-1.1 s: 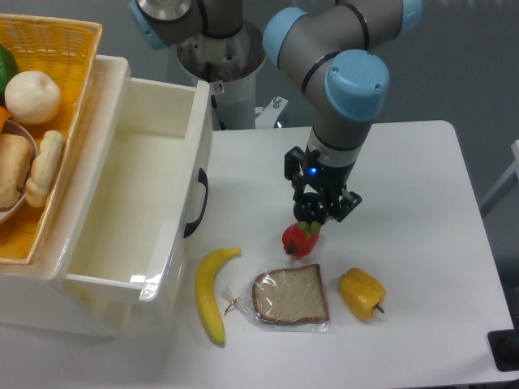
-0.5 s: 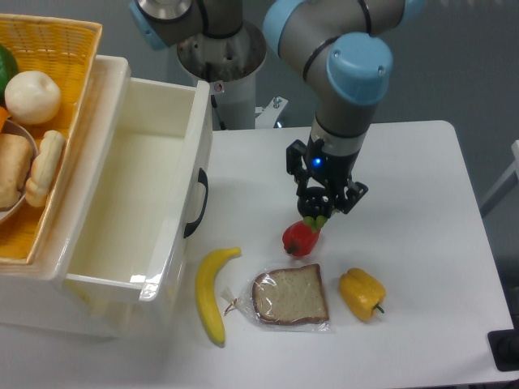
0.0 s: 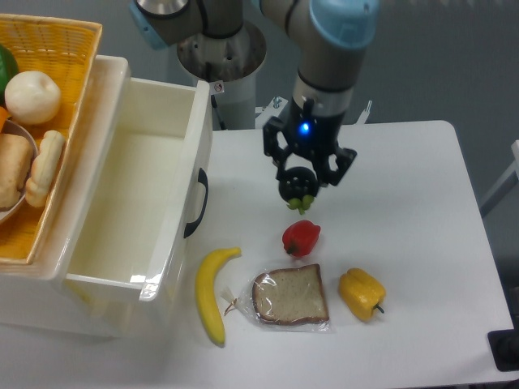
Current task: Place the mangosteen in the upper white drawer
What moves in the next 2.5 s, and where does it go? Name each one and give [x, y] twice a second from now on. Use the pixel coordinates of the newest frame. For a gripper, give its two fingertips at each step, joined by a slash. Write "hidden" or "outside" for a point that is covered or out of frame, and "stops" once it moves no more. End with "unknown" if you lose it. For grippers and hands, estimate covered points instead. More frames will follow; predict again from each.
dark mangosteen with green cap: [298, 187] [252, 157] [225, 156] [203, 154] [169, 156] [131, 177]
gripper: [301, 188]/[295, 186] [252, 157]/[246, 154] [228, 159]/[222, 156] [209, 157]/[203, 155] [173, 160]/[162, 154] [177, 168]/[133, 138]

